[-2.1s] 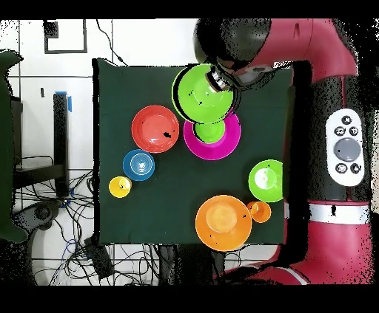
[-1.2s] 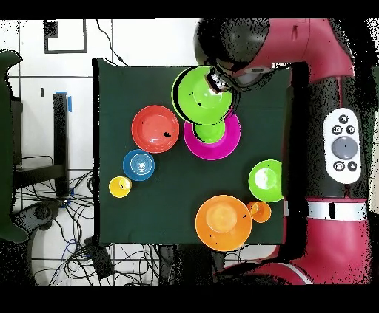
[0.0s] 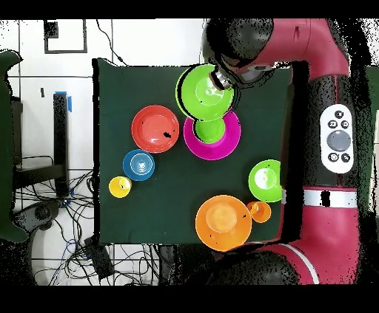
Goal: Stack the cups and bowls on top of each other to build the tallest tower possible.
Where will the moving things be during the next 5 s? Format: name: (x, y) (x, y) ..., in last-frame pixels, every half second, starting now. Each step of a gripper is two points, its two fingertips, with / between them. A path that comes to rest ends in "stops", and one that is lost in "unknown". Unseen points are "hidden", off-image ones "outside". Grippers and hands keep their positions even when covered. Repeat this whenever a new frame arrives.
large green bowl: (205, 92) (205, 92) (206, 92) (209, 91) (211, 92) (210, 96) (209, 102) (213, 108) (214, 109) (214, 111) (216, 108)
gripper: (230, 82)/(230, 82) (230, 81)/(230, 81) (231, 81)/(231, 81) (235, 79)/(235, 79) (238, 80)/(238, 80) (235, 84)/(235, 84) (234, 92)/(234, 92) (238, 96)/(238, 96) (238, 98)/(238, 98) (238, 99)/(238, 99) (240, 95)/(240, 95)

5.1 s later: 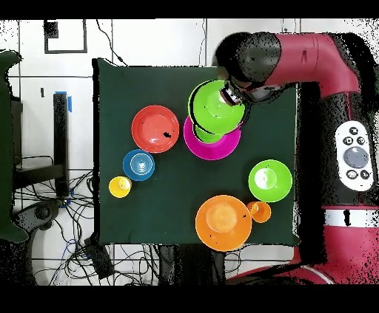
large green bowl: (216, 107) (212, 109) (207, 111) stops
gripper: (240, 95)/(240, 95) (235, 97)/(235, 97) (230, 99)/(230, 99) (229, 100)/(229, 100) stops

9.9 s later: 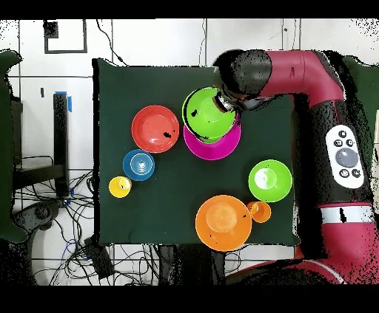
large green bowl: (209, 113) (209, 112) (207, 116) (206, 118) (206, 118) (208, 119) (211, 121) (214, 122) (217, 123) (220, 126) (219, 129)
gripper: (230, 101)/(230, 101) (230, 100)/(230, 100) (228, 104)/(228, 104) (227, 105)/(227, 105) (227, 106)/(227, 106) (229, 107)/(229, 107) (232, 109)/(232, 109) (235, 110)/(235, 110) (238, 111)/(238, 111) (242, 116)/(242, 116) (241, 118)/(241, 118)

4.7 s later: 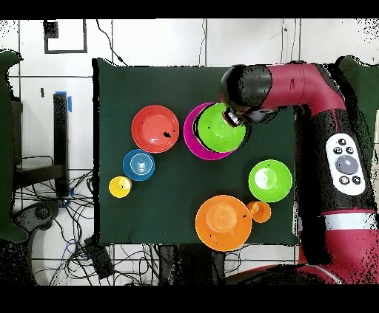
large green bowl: (220, 128) (219, 129) (218, 130) (216, 132) (212, 136) (211, 137) (211, 137) (209, 135) (206, 131) (203, 129) (203, 129)
gripper: (241, 117)/(241, 117) (239, 118)/(239, 118) (238, 119)/(238, 119) (238, 122)/(238, 122) (233, 126)/(233, 126) (231, 128)/(231, 128) (232, 127)/(232, 127) (230, 126)/(230, 126) (226, 119)/(226, 119) (224, 118)/(224, 118) (224, 117)/(224, 117)

